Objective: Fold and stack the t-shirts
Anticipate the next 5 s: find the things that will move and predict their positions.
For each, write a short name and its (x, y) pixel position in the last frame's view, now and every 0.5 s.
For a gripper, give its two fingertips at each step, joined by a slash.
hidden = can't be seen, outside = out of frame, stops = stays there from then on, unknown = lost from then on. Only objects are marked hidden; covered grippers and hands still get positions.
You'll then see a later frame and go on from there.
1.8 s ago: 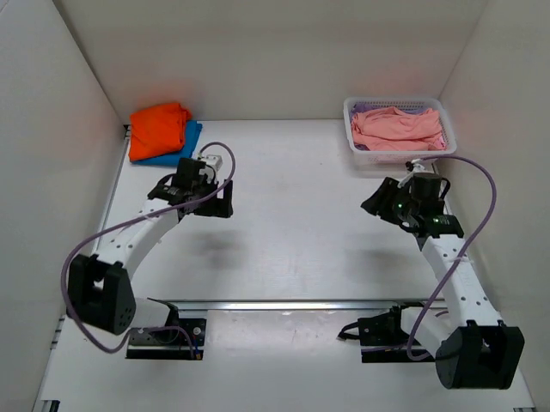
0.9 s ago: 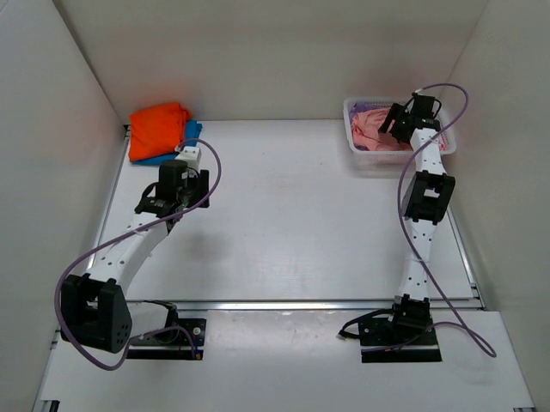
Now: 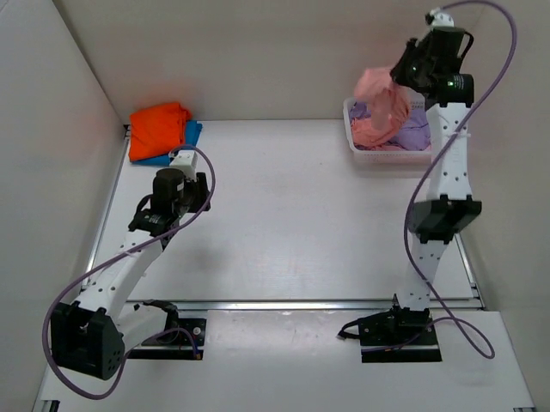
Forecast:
salmon pink t-shirt: (382, 109) (326, 196) (290, 231) (286, 235) (285, 236) (314, 209) (307, 200) (277, 209) (279, 211) stops
robot's left gripper: (194, 194)/(210, 194) (183, 192)/(197, 191) (216, 211)/(231, 211) (260, 218)/(275, 217) (296, 223)/(297, 223) (268, 180)/(268, 180) (229, 170)/(229, 170) (209, 177)/(222, 176) (230, 184)/(245, 189) (240, 160)/(258, 170) (256, 162)/(266, 170)
robot's right gripper: (389, 71)/(393, 72) (350, 134)/(354, 134) (301, 200)/(317, 200) (312, 226)/(325, 226) (315, 245)/(317, 245) (336, 164)/(338, 164) (305, 118)/(307, 117) (264, 144)/(266, 143) (271, 144)/(273, 143) (266, 160)/(268, 159) (265, 163)/(267, 162)

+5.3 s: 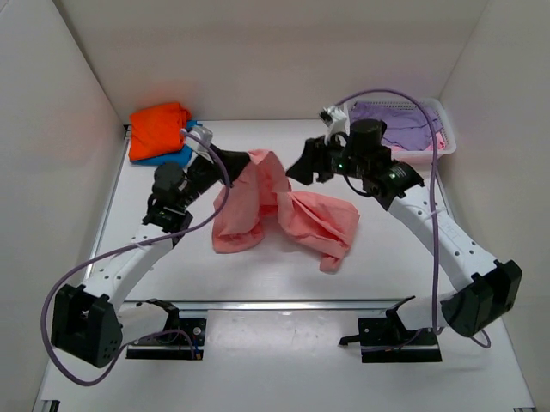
salmon pink t-shirt: (280, 211) (241, 202) (241, 207) (235, 197) (248, 178) (253, 211) (261, 177) (271, 137) (277, 197) stops
robot's left gripper: (250, 153)/(250, 153) (213, 133)/(213, 133) (212, 143)/(212, 143) (205, 129)/(205, 129) (141, 81)/(141, 81) (186, 96)/(186, 96) (187, 51)/(187, 51) (190, 161)/(192, 161) (200, 231)/(211, 230) (175, 241)/(188, 235) (179, 244)/(190, 241)
robot's right gripper: (287, 172)/(301, 166) (314, 249)/(334, 247) (306, 246)/(313, 245) (314, 211)/(316, 210) (401, 151)/(404, 151) (348, 164)/(350, 163) (340, 111)/(343, 110) (345, 196)/(349, 196) (349, 243)/(368, 250) (349, 249)/(370, 257) (356, 253)/(380, 262)

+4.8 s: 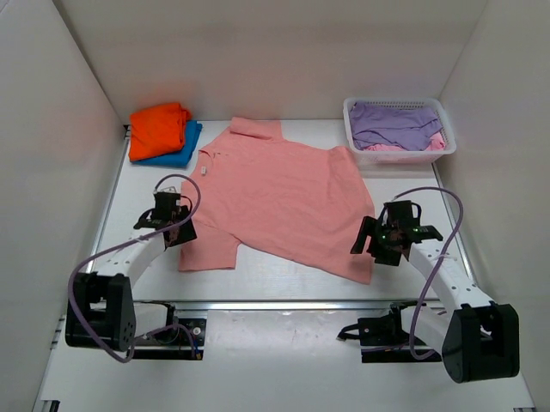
robot's left gripper: (174, 241)/(190, 236) (187, 246)/(187, 246) (190, 234)/(190, 234) (187, 238)/(187, 238) (186, 210)/(186, 210) (191, 189)/(191, 189) (193, 172)/(204, 170) (191, 202)/(202, 201) (191, 201)/(202, 200) (191, 206)/(202, 204) (190, 210)/(202, 208)
robot's right gripper: (353, 251)/(376, 260) (352, 262)/(375, 269) (363, 271)/(366, 272) (365, 274)/(367, 275) (371, 261)/(373, 262) (369, 231)/(372, 232) (364, 205)/(381, 211) (356, 224)/(368, 225) (350, 230)/(361, 229) (361, 233)/(363, 233) (357, 231)/(359, 231)

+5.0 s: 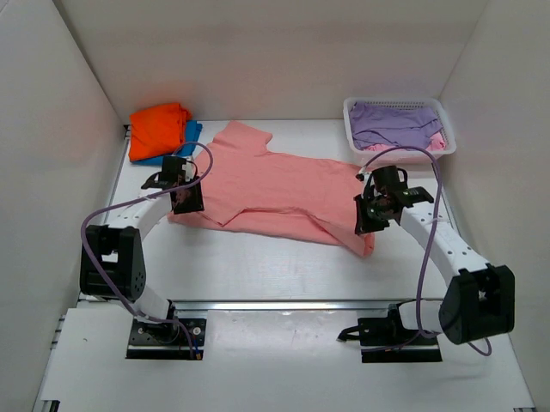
salmon pink t-shirt: (273, 190) (273, 190) (273, 190) (273, 190) (273, 190) (273, 190) (274, 190) (278, 191) (277, 191) (273, 209) (274, 218)
robot's left gripper: (191, 210)/(202, 208) (191, 207)/(203, 206) (193, 210)/(206, 208) (204, 179)/(216, 176) (216, 177)/(226, 174) (215, 177)/(225, 174) (212, 178)/(222, 175) (203, 185)/(216, 182) (205, 214)/(217, 214) (210, 244)/(216, 246) (194, 225)/(205, 227)
robot's right gripper: (356, 232)/(359, 231) (366, 209)/(369, 209) (364, 205)/(374, 206) (359, 205)/(374, 206) (361, 212)/(363, 212) (370, 216)/(373, 217) (374, 229)/(376, 229) (376, 214)/(393, 215) (349, 227)/(363, 228) (345, 236)/(360, 239) (358, 246)/(374, 250)

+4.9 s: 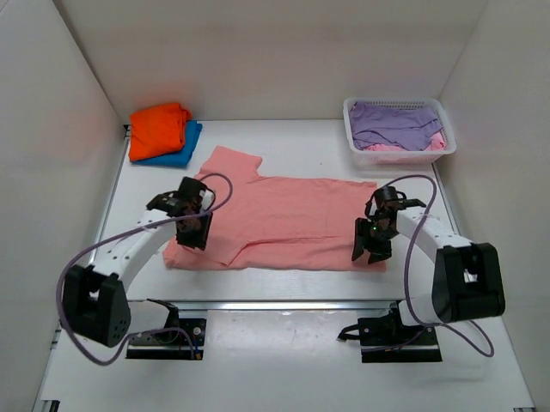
salmon pink t-shirt: (274, 218) (274, 218) (274, 218) (274, 218) (274, 219) (274, 220) (275, 223) (275, 234) (275, 239) (275, 239) (282, 228)
robot's left gripper: (196, 246)/(204, 248) (199, 178)/(216, 180) (201, 160)/(216, 161) (206, 162)/(219, 162) (215, 174)/(215, 174) (216, 178)/(216, 178) (201, 172)/(201, 172) (190, 212)/(190, 212) (177, 228)/(184, 227) (196, 236)/(202, 236) (226, 207)/(228, 207)
robot's right gripper: (354, 258)/(369, 261) (359, 210)/(373, 214) (362, 209)/(374, 214) (363, 196)/(378, 204) (365, 188)/(381, 197) (371, 183)/(372, 184) (374, 182)/(376, 183) (375, 207)/(377, 208) (381, 225)/(387, 229) (371, 216)/(374, 217) (353, 236)/(355, 236)

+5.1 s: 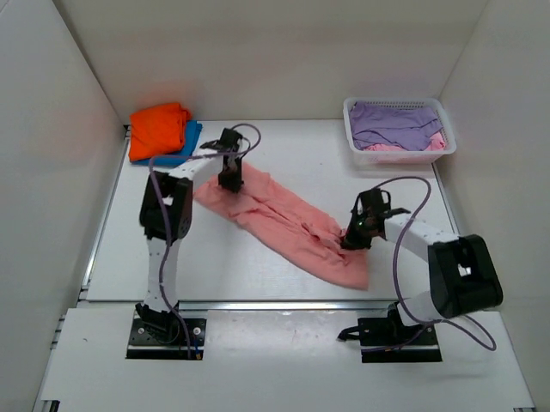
salmon pink t-shirt: (284, 225) (274, 217) (267, 208) (270, 209) (271, 209) (271, 209) (270, 210) (269, 205) (267, 193) (266, 185) (266, 185)
robot's left gripper: (235, 191)/(237, 191) (259, 164)/(261, 164) (261, 152)/(262, 151) (253, 134)/(255, 133) (265, 183)/(271, 182) (237, 272)/(248, 272) (250, 286)/(250, 286) (239, 289)/(239, 289) (240, 197)/(241, 196) (228, 208)/(237, 203) (231, 233)/(241, 227)
robot's right gripper: (341, 246)/(343, 247) (295, 265)/(297, 266) (277, 264)/(279, 265) (291, 271)/(293, 272) (298, 244)/(312, 246) (310, 275)/(323, 278) (304, 288)/(305, 288) (307, 298)/(309, 298) (295, 194)/(299, 195) (302, 213)/(323, 217) (286, 231)/(301, 238)

